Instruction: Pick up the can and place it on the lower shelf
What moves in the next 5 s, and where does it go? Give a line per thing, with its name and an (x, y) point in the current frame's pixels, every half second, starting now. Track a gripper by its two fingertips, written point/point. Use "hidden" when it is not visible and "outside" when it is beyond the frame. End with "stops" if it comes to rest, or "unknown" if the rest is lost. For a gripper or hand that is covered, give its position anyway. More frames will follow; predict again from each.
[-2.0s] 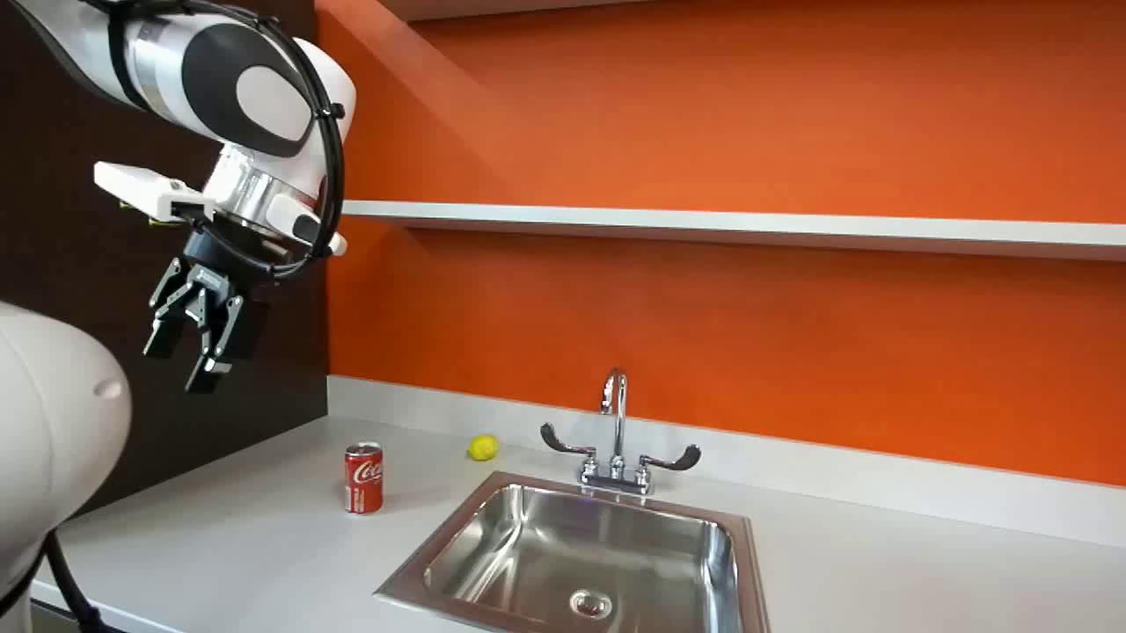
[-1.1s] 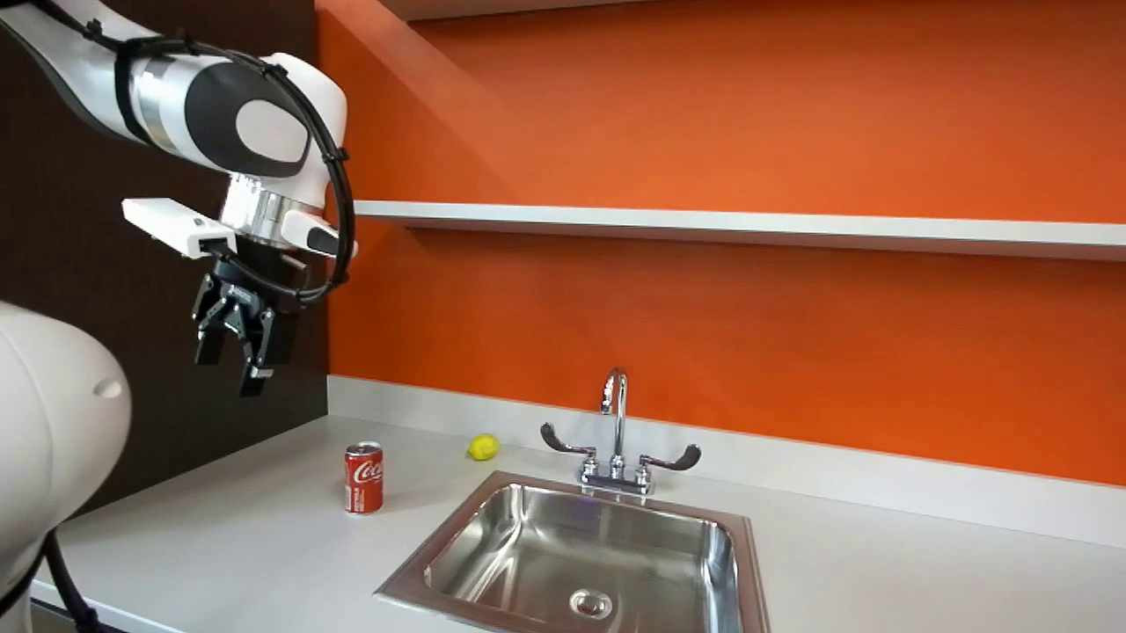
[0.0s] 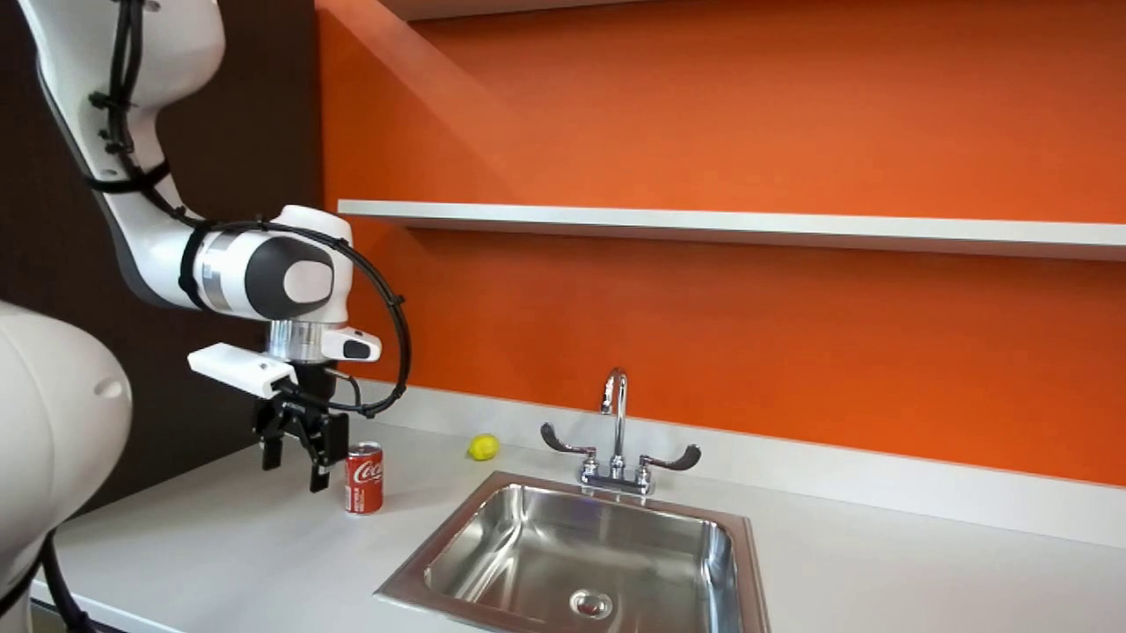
red Coca-Cola can: (364, 478) (364, 478) (364, 478) (364, 478) (364, 478) (364, 478) (364, 478) (363, 478) (358, 474) (349, 458) (333, 391)
gripper: (320, 486)/(273, 468) (324, 513)/(270, 502) (332, 505)/(280, 495) (351, 494)/(303, 483) (360, 489)/(317, 474) (373, 483)/(334, 465) (385, 482)/(346, 464) (376, 482)/(347, 469) (374, 482)/(348, 469) (366, 465)/(338, 452) (341, 440)/(312, 428)

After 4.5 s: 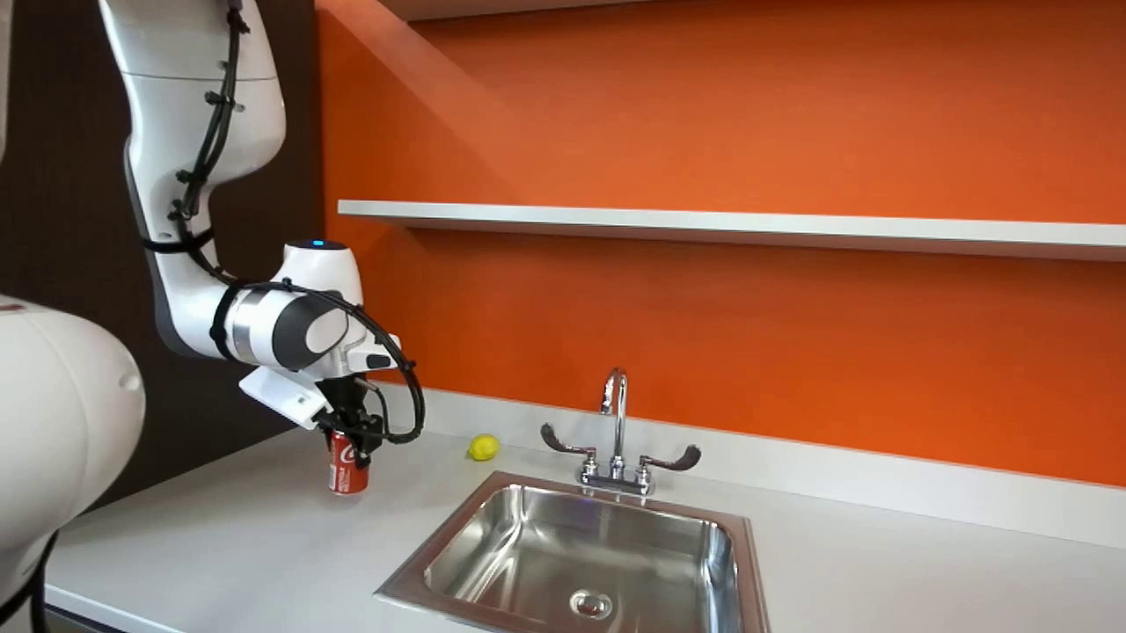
red Coca-Cola can: (348, 457) (331, 386) (314, 315) (304, 237) (327, 141) (366, 103) (406, 121) (433, 148) (443, 158) (448, 168) (453, 173)
gripper: (364, 463)/(337, 451) (339, 437)/(310, 425) (317, 353)/(287, 342) (320, 247)/(292, 233) (345, 141)/(316, 127) (384, 97)/(358, 85) (421, 126)/(399, 118) (446, 151)/(427, 144) (454, 161)/(435, 155) (461, 174)/(443, 169) (463, 178)/(446, 173)

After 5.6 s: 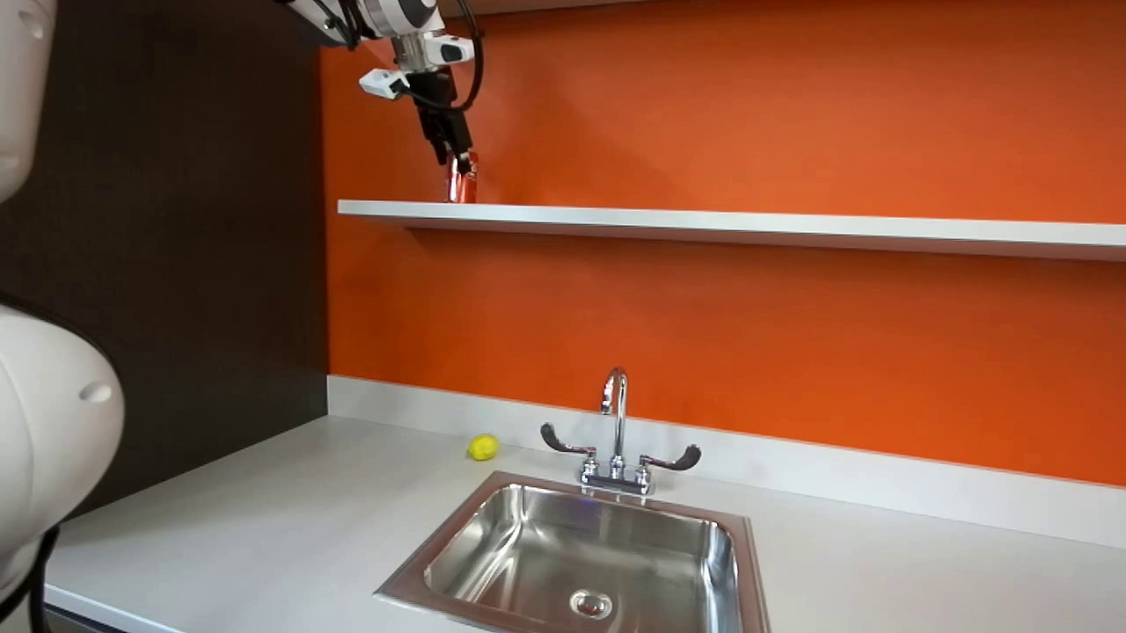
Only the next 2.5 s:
gripper: (468, 172)/(446, 165) (463, 162)/(441, 155) (457, 163)/(435, 159) (434, 170)/(399, 170) (409, 170)/(359, 175) (382, 194)/(324, 198)

